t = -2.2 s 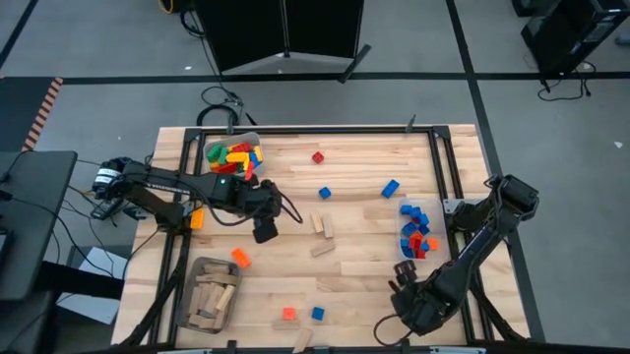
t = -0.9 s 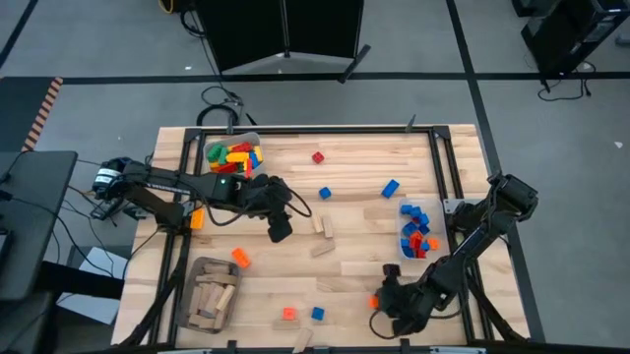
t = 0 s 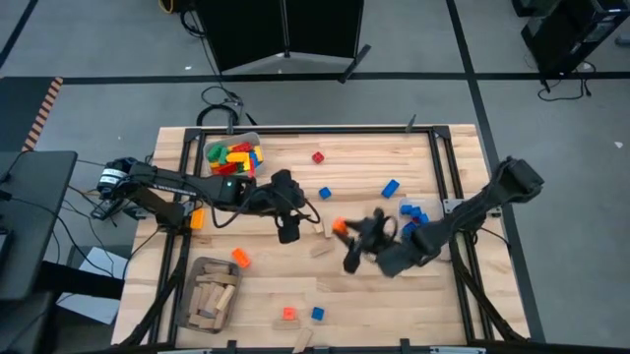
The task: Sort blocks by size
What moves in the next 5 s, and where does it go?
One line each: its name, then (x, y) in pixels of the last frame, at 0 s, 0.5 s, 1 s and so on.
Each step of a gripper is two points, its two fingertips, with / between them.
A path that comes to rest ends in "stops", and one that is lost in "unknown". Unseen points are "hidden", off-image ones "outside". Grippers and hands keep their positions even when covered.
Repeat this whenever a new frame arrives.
orange toy brick: (341, 227) (345, 174) (340, 166) (339, 165) (339, 164) (323, 155) (295, 144) hidden hidden hidden hidden
robot's left gripper: (307, 201)/(310, 216) (326, 168)/(333, 183) (337, 165)/(346, 179) (338, 163)/(347, 177) (340, 166)/(344, 172) (328, 154)/(334, 161) (285, 149)/(290, 153) (246, 155)/(252, 157) (236, 147)/(244, 150) (236, 148)/(244, 152) (240, 151)/(248, 155)
robot's right gripper: (333, 231)/(339, 223) (338, 178)/(344, 169) (333, 172)/(338, 162) (331, 172)/(336, 161) (331, 171)/(337, 158) (340, 162)/(353, 144) (348, 171)/(362, 154) (345, 180)/(355, 165) (344, 186)/(353, 171) (343, 190)/(349, 175) (344, 187)/(344, 186)

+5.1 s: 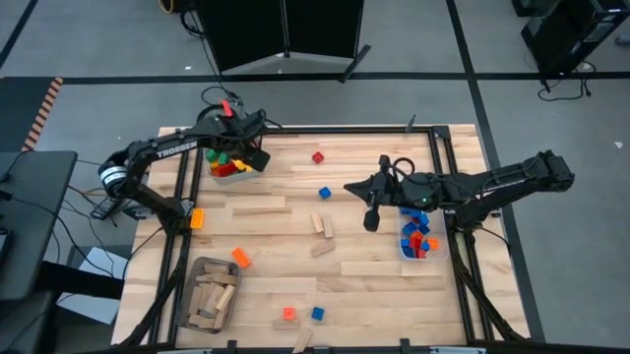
robot's left gripper: (241, 152)/(249, 156) (243, 152)/(250, 158) (240, 161)/(246, 169) (242, 185)/(246, 194) (236, 199)/(238, 208) (238, 203)/(240, 212) (240, 203)/(242, 212) (242, 203)/(243, 211) (249, 197)/(255, 208) (265, 196)/(273, 209) (268, 202)/(276, 215)
robot's right gripper: (344, 187)/(344, 187) (332, 191)/(332, 191) (321, 194)/(322, 194) (319, 195)/(325, 191) (316, 191)/(329, 184) (320, 196)/(331, 190) (327, 194)/(335, 189) (366, 200)/(375, 195) (405, 232)/(414, 228) (422, 239)/(431, 235) (427, 245)/(445, 234)

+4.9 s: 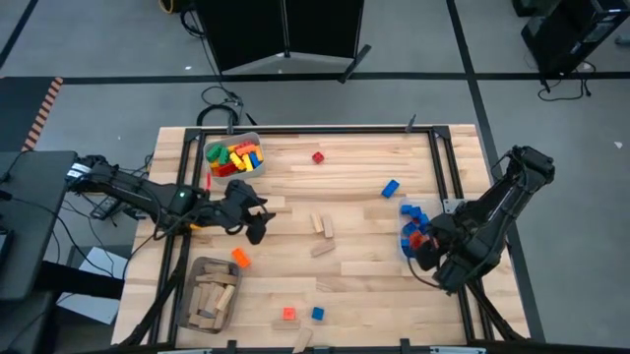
robot's left gripper: (268, 202)/(276, 215) (287, 229)/(288, 247) (305, 253)/(303, 271) (307, 293)/(302, 312) (281, 304)/(281, 323) (277, 311)/(278, 329) (279, 314)/(281, 332) (278, 319)/(279, 326) (263, 311)/(266, 318) (218, 290)/(223, 295) (201, 302)/(210, 312)
robot's right gripper: (427, 245)/(443, 236) (427, 244)/(448, 232) (428, 244)/(447, 232) (421, 260)/(439, 248) (413, 269)/(430, 258) stops

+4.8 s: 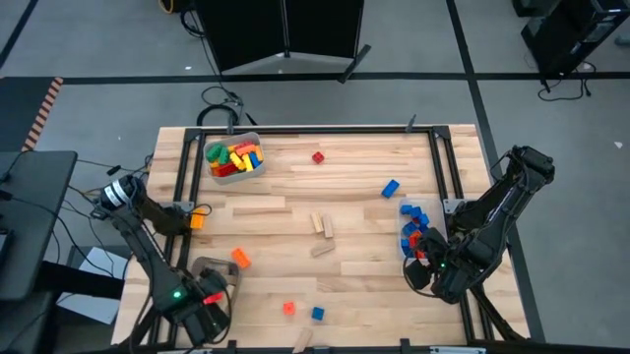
robot's left gripper: (202, 301)/(210, 310) (207, 300)/(216, 310) (218, 298)/(227, 308) (228, 301)/(237, 310) (227, 301)/(237, 310) (224, 295)/(232, 306) stops
robot's right gripper: (412, 268)/(427, 257) (412, 268)/(427, 258) (388, 280)/(392, 260) (361, 296)/(353, 274) (325, 310)/(320, 288) (306, 325)/(304, 306) (311, 335)/(306, 318) (308, 332)/(304, 318) (315, 322)/(311, 310) (313, 312)/(311, 300) (326, 318)/(320, 299)

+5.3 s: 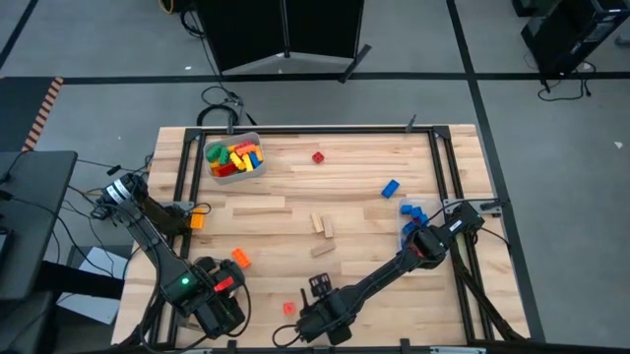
robot's left gripper: (227, 290)/(233, 302) (228, 289)/(235, 301) (234, 293)/(241, 305) (242, 292)/(249, 304) (258, 293)/(264, 304) (266, 287)/(274, 297) (270, 275)/(281, 287) (285, 245)/(299, 251) (308, 214)/(322, 218) (322, 213)/(323, 227) (320, 215)/(308, 225)
robot's right gripper: (328, 319)/(321, 297) (324, 306)/(321, 297) (345, 270)/(342, 259) (406, 226)/(413, 219) (419, 238)/(432, 228) (422, 236)/(441, 221) (421, 234)/(437, 221) (413, 233)/(427, 221) (405, 236)/(418, 225) (403, 238)/(415, 228) (400, 232)/(414, 227)

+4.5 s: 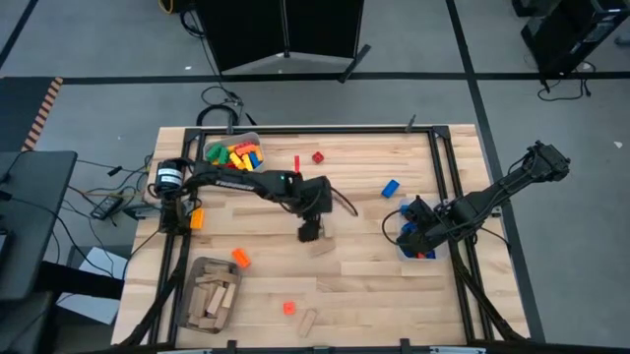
pale wooden block: (316, 222) (316, 222) hidden hidden hidden hidden hidden hidden hidden (210, 297) (210, 297)
robot's left gripper: (322, 213)/(323, 227) (320, 215)/(308, 225) (318, 219)/(307, 227) (306, 218)/(302, 223) (291, 221)/(292, 227) (255, 245)/(259, 251) (209, 278)/(217, 284) (213, 284)/(224, 293) (238, 277)/(248, 287) (298, 259)/(301, 273) (283, 233)/(285, 247)
robot's right gripper: (403, 238)/(415, 228) (400, 232)/(414, 227) (397, 232)/(411, 229) (395, 235)/(409, 232) (392, 238)/(404, 232) (385, 244)/(394, 235) (382, 246)/(390, 236) (382, 246)/(389, 235) (366, 227)/(372, 215) (354, 194)/(364, 182) (318, 175)/(330, 163)

